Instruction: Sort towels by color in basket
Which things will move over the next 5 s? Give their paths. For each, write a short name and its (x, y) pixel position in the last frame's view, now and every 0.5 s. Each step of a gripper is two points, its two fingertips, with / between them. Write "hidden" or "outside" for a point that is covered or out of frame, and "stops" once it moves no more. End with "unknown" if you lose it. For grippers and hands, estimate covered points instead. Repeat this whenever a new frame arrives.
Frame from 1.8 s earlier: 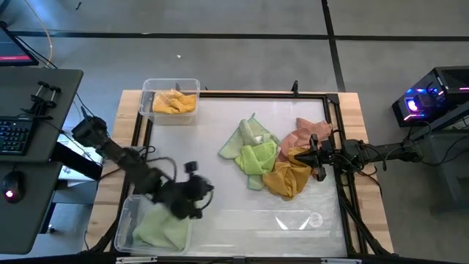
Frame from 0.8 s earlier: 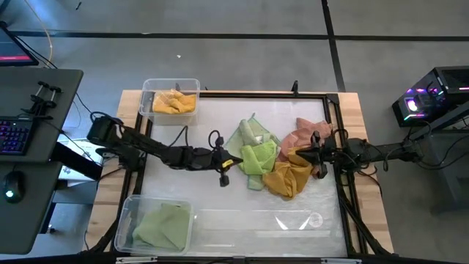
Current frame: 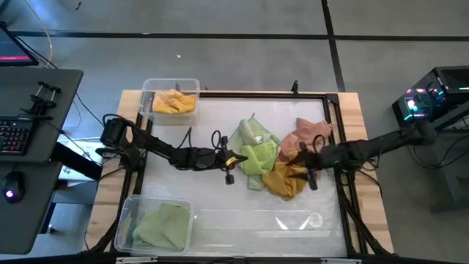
mustard yellow towel: (287, 175) (278, 168) (269, 161) (261, 159) (256, 166) (236, 145) (212, 117) (192, 101) (174, 94) (172, 95) (171, 95)
robot's left gripper: (248, 159)/(248, 159) (248, 166)/(248, 166) (253, 174)/(253, 174) (261, 186)/(259, 192) (251, 163)/(252, 173) (251, 168)/(251, 176) (237, 146)/(237, 148) (178, 77)/(179, 78) (169, 87)/(173, 90) (155, 78)/(164, 83) (168, 96)/(173, 99)
robot's right gripper: (288, 176)/(286, 166) (290, 178)/(293, 170) (284, 156)/(284, 155) (257, 157)/(257, 157) (248, 171)/(248, 171) (249, 176)/(249, 171) (268, 172)/(268, 165) (265, 176)/(266, 170) stops

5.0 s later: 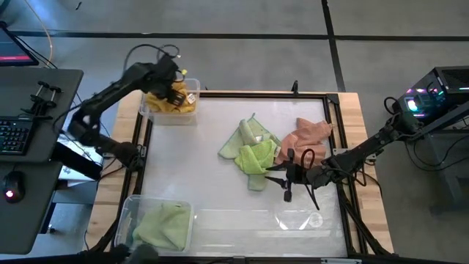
lime green towel: (256, 158) (256, 158) (256, 158) (256, 158) (256, 158) (256, 158) (256, 158) (256, 158) (255, 161) (250, 165) (245, 169)
robot's left gripper: (168, 96)/(173, 99) (180, 106)/(183, 108) (169, 81)/(172, 83) (171, 92)/(175, 93) (172, 99)/(175, 100) (177, 90)/(180, 92) (225, 124)/(226, 128) (238, 154)/(239, 158) (238, 158)/(239, 162) (243, 169)/(243, 174) (245, 171)/(244, 179)
robot's right gripper: (265, 176)/(266, 170) (266, 177)/(266, 171) (266, 177)/(267, 171) (266, 177)/(266, 170) (266, 177)/(266, 170) (266, 177)/(267, 170) (265, 179)/(265, 172) (256, 173)/(257, 164) (257, 171)/(257, 169) (245, 175)/(245, 174) (245, 178)/(245, 177)

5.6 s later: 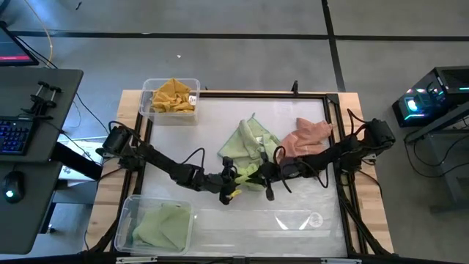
lime green towel: (246, 175) (241, 176) (189, 203) (161, 218) (159, 222) (156, 226) stops
robot's left gripper: (245, 178)/(245, 181) (240, 177)/(240, 177) (184, 207)/(184, 208) (152, 235)/(154, 237) (148, 231)/(155, 236) (125, 234)/(134, 238) (148, 223)/(153, 226) (160, 219)/(162, 221) (201, 196)/(201, 198) (223, 161)/(225, 166) (234, 162)/(236, 167)
robot's right gripper: (246, 179)/(246, 178) (260, 170)/(261, 164) (259, 180)/(259, 173) (255, 179)/(256, 173) (254, 179)/(255, 173) (254, 179)/(255, 173) (254, 179)/(255, 173) (254, 179)/(255, 173) (257, 158)/(259, 151) (284, 155)/(289, 147) (290, 158)/(292, 156)

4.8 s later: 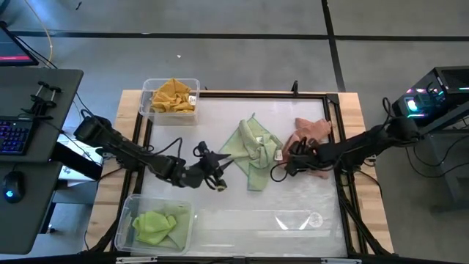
pink towel: (307, 145) (291, 160) (281, 193) (292, 173) (287, 166) (284, 168) (277, 169) (270, 170) (267, 173) stops
robot's left gripper: (231, 156)/(234, 160) (237, 169)/(238, 174) (239, 170)/(240, 175) (239, 170)/(240, 175) (239, 169)/(240, 175) (239, 170)/(240, 175) (254, 190)/(252, 197) (260, 180)/(258, 194) (258, 171)/(257, 184) (256, 165)/(257, 179) (256, 164)/(257, 178)
robot's right gripper: (291, 158)/(296, 153) (280, 167)/(280, 166) (271, 193)/(271, 192) (283, 165)/(283, 164) (297, 165)/(302, 157) (291, 175)/(294, 170) (275, 174)/(276, 174) (270, 168)/(270, 167) (271, 172)/(271, 172) (277, 177)/(277, 174) (276, 180)/(277, 171)

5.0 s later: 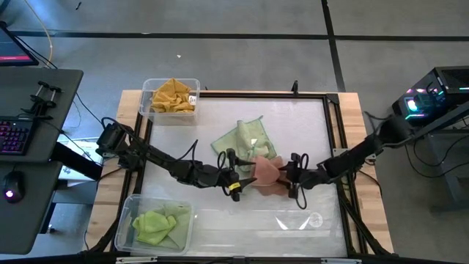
pink towel: (270, 175) (264, 177) (261, 177) (260, 175) (255, 173) (250, 172) (227, 142) (193, 96) (180, 81) (179, 89) (177, 100)
robot's left gripper: (256, 164)/(257, 178) (255, 169)/(255, 182) (257, 176)/(256, 188) (264, 174)/(263, 184) (267, 173)/(266, 181) (257, 177)/(257, 178) (229, 149)/(229, 150) (181, 79)/(182, 80) (167, 54)/(168, 55) (165, 75)/(166, 76) (167, 90)/(168, 92)
robot's right gripper: (276, 180)/(277, 171) (273, 179)/(273, 178) (267, 173)/(267, 171) (267, 177)/(267, 175) (267, 180)/(267, 178) (269, 177)/(269, 170) (272, 168)/(273, 162) (266, 173)/(268, 168) (264, 176)/(265, 171) stops

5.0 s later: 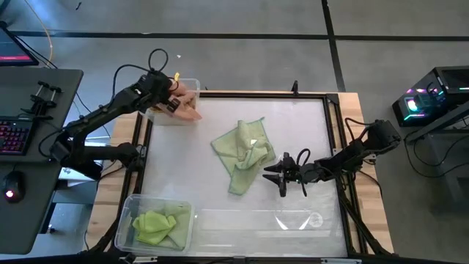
robot's left gripper: (166, 90)/(167, 91) (156, 79)/(166, 84) (174, 94)/(177, 96) (179, 93)/(181, 94) (181, 104)/(183, 105) (190, 121)/(190, 121) (179, 98)/(179, 98) (183, 93)/(183, 93) (165, 91)/(165, 91) (165, 93)/(165, 93) (181, 104)/(181, 104)

